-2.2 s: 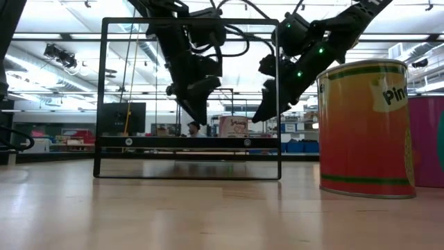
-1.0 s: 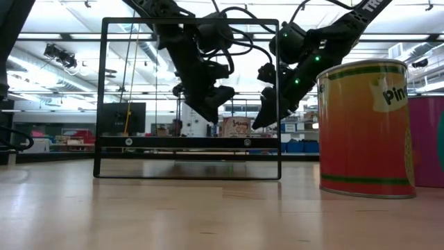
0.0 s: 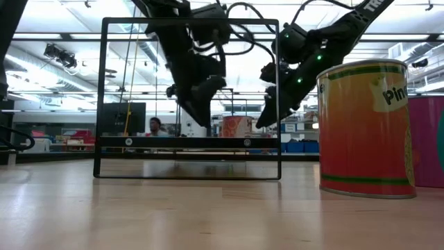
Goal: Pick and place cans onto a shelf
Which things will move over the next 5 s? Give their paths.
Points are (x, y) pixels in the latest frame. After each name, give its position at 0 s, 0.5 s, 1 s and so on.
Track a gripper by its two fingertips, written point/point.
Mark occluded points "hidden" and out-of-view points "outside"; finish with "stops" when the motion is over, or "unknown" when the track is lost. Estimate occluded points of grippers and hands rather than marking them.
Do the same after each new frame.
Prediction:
robot's left gripper: (204, 125)/(209, 126) (215, 122)/(219, 122) (207, 117)/(212, 117) (196, 107)/(199, 105) (190, 85)/(196, 80) (201, 75)/(214, 62) (219, 40)/(230, 19) (211, 4)/outside (207, 6)/outside (207, 13)/outside (204, 17)/outside
robot's right gripper: (256, 127)/(264, 126) (248, 120)/(255, 121) (255, 124)/(263, 124) (284, 130)/(289, 132) (307, 85)/(306, 98) (364, 41)/(345, 74) (408, 18)/(371, 55) outside/(439, 71) outside outside outside

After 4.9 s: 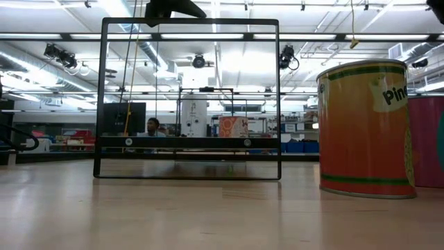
yellow and blue tomato can: hidden hidden hidden hidden hidden (301, 82) (249, 76) (206, 88) (197, 110) (199, 119) (199, 122)
robot's left gripper: (204, 16)/outside (204, 17)/outside (203, 17)/outside (203, 17)/outside (198, 40)/(207, 28) (194, 62)/(201, 54) (167, 55)/(173, 50) (148, 38)/(151, 34) stops
robot's right gripper: outside outside outside outside (388, 78)/(401, 83) (292, 65)/(301, 74) (237, 49)/(245, 59) (198, 68)/(208, 76) (197, 96)/(205, 101) (197, 107)/(205, 111) (196, 108)/(204, 112)

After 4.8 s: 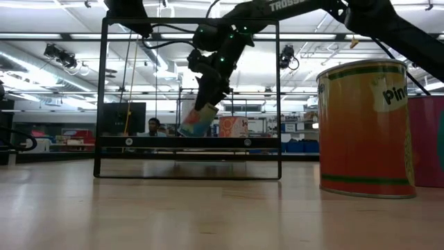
yellow and blue tomato can: (198, 122) (201, 123) (201, 124) (202, 124) (202, 124) (202, 124) (202, 124) (203, 124) (200, 124) (204, 124) (208, 123)
robot's left gripper: (149, 37)/(153, 32) (149, 37)/(153, 32) (149, 37)/(152, 32) (151, 44)/(155, 40) (149, 82)/(152, 79) (167, 108)/(173, 105) (180, 120)/(187, 119) (180, 121)/(188, 120) (180, 120)/(188, 119) (189, 121)/(196, 120) (178, 120)/(185, 120)
robot's right gripper: (196, 108)/(204, 112) (197, 109)/(205, 112) (200, 111)/(208, 112) (210, 109)/(217, 110) (215, 85)/(222, 93) (217, 95)/(222, 102) (219, 97)/(222, 102) (221, 109)/(222, 115) (211, 106)/(212, 112) (211, 106)/(211, 111) (209, 100)/(213, 106)

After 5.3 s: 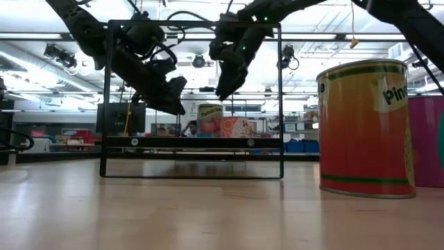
yellow and blue tomato can: (210, 123) (210, 123) (204, 123) (198, 123) (198, 123) (199, 124) (199, 124) (197, 123) stops
robot's left gripper: (178, 113)/(185, 113) (183, 116)/(190, 115) (187, 116)/(194, 115) (177, 109)/(184, 109) (178, 108)/(185, 108) (178, 108)/(185, 108) (175, 112)/(182, 112) (173, 114)/(180, 114) (170, 112)/(177, 113) (178, 117)/(183, 117) (173, 117)/(179, 117)
robot's right gripper: (217, 94)/(221, 100) (225, 107)/(229, 108) (217, 111)/(221, 110) (212, 108)/(217, 106) (214, 109)/(220, 107) (214, 104)/(220, 98) (212, 107)/(217, 98) (208, 106)/(213, 99) (214, 108)/(220, 100) (211, 107)/(218, 101) (207, 106)/(214, 100)

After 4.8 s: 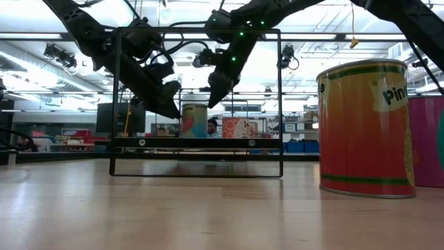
robot's left gripper: (175, 117)/(181, 117) (171, 115)/(176, 114) (181, 117)/(184, 115) (174, 112)/(180, 111) (179, 108)/(183, 104) (181, 115)/(186, 112) stops
robot's right gripper: (208, 106)/(215, 101) (214, 107)/(220, 101) (218, 105)/(223, 100) (204, 99)/(210, 95) (211, 95)/(219, 91) (211, 109)/(218, 104) (207, 108)/(214, 104) (213, 107)/(218, 105) (198, 105)/(200, 96) (200, 104)/(204, 95) (225, 96)/(232, 98)

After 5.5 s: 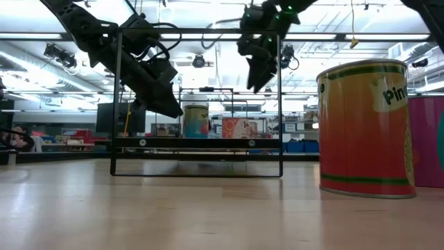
robot's left gripper: (177, 116)/(182, 113) (177, 116)/(182, 113) (175, 116)/(181, 113) (174, 118)/(181, 114) (176, 128)/(183, 124) (186, 130)/(193, 125) (188, 130)/(195, 126) (187, 121)/(194, 116) (181, 109)/(188, 102) (162, 71)/(166, 60) (95, 5)/outside
robot's right gripper: (249, 90)/(255, 94) (266, 127)/(271, 122) (248, 126)/(254, 120) (256, 130)/(261, 127) (256, 130)/(262, 128) (251, 128)/(258, 126) (251, 128)/(257, 125) (248, 126)/(255, 124) (256, 121)/(261, 119) (247, 66)/(261, 78) (249, 10)/(262, 38)

